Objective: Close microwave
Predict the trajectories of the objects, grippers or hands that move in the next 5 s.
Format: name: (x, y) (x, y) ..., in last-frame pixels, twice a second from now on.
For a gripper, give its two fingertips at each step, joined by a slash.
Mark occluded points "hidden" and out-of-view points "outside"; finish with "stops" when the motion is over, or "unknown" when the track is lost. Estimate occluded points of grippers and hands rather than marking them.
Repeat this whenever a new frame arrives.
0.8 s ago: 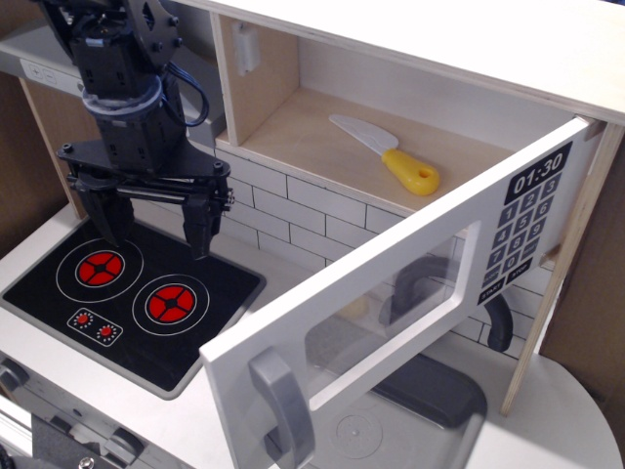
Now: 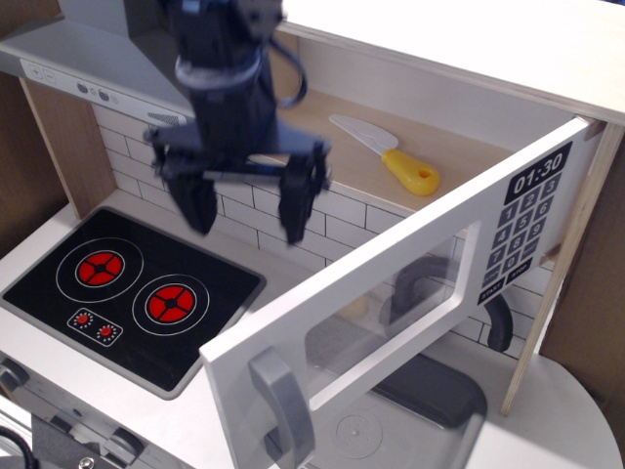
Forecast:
white microwave door: (400, 297) (400, 297) (400, 297) (400, 297) (385, 265) (369, 233) (369, 233) (368, 229) (375, 190) (385, 165) (396, 154)
black robot gripper: (203, 233)/(294, 242) (296, 183)/(398, 187) (376, 175)/(487, 177) (385, 220)/(494, 238) (360, 193)/(466, 211) (335, 172)/(440, 186) (294, 277)/(406, 303) (255, 320)/(356, 344) (247, 274)/(331, 294) (261, 231)/(336, 248) (285, 198)/(355, 213)

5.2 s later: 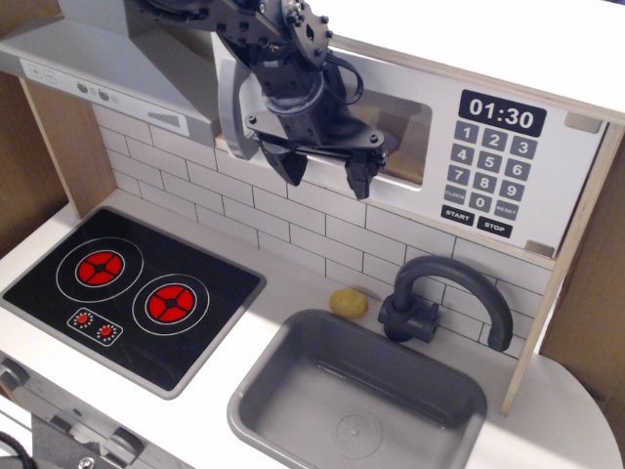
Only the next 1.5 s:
black robot gripper: (295, 185)/(362, 198) (297, 178)/(364, 191) (277, 210)/(343, 232) (263, 230)/(329, 253)

